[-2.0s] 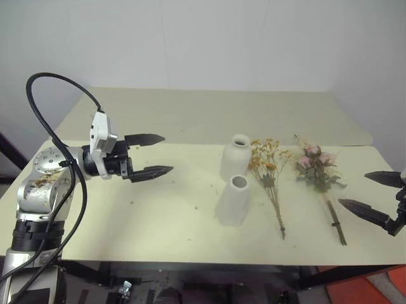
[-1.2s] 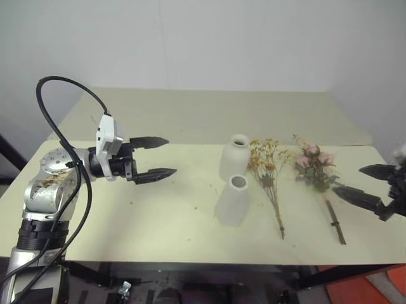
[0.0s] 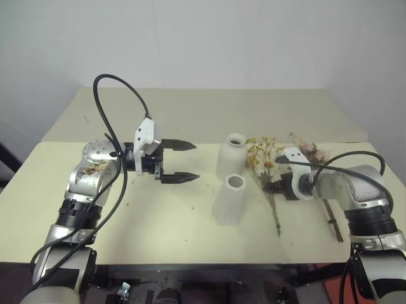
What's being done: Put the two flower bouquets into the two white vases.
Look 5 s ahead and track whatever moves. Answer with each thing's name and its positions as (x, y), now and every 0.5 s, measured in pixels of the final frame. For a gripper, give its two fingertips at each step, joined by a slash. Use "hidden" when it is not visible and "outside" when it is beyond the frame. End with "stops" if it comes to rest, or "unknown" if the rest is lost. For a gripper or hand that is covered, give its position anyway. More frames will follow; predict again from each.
yellow flower bouquet: (267, 175) (273, 156) (281, 104) (281, 61) (274, 51) (257, 72) (251, 87) (250, 108) (251, 117) (254, 117) (255, 118)
left gripper: (197, 147)/(200, 176) (193, 149)/(197, 177) (190, 147)/(195, 175) (186, 145)/(192, 173) (185, 144)/(191, 172) (184, 147)/(190, 175) (184, 149)/(190, 176) (184, 149)/(191, 176) (189, 145)/(194, 173) (199, 142)/(202, 174) (212, 153)/(211, 185)
right gripper: (268, 186)/(263, 189) (279, 171)/(275, 174) (275, 124)/(272, 126) (264, 86)/(261, 86) (252, 79)/(248, 79) (242, 102)/(238, 102) (242, 112)/(236, 117) (247, 123)/(236, 138) (279, 137)/(263, 153) (322, 159)/(301, 173) (326, 181)/(308, 198)

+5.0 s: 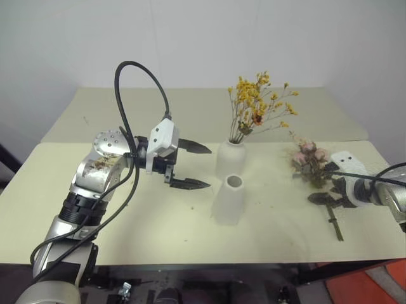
pink rose bouquet: (315, 176) (318, 177) (332, 160) (376, 70) (352, 37) (308, 50) (288, 57) (278, 67) (270, 77) (267, 89) (270, 101)
left gripper: (212, 153)/(211, 185) (207, 155)/(206, 187) (206, 153)/(206, 186) (201, 151)/(201, 183) (196, 151)/(198, 182) (192, 153)/(195, 183) stops
right gripper: (326, 181)/(308, 198) (319, 187)/(315, 191) (336, 172)/(332, 175) (354, 97)/(349, 100) (323, 64)/(318, 64) (275, 95)/(269, 95) (256, 107)/(251, 108) (248, 117)/(242, 118) (244, 126)/(239, 127) (243, 136)/(237, 137) (249, 145)/(233, 150)

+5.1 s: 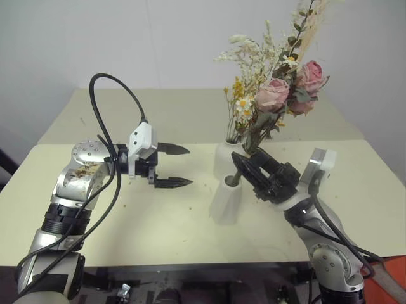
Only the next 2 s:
pink rose bouquet: (271, 103) (270, 111) (260, 128) (245, 146) (251, 143)
right gripper: (251, 146)/(232, 153) (245, 154)/(225, 173) (246, 165)/(230, 192) (278, 168)/(264, 199) (318, 183)/(304, 216)

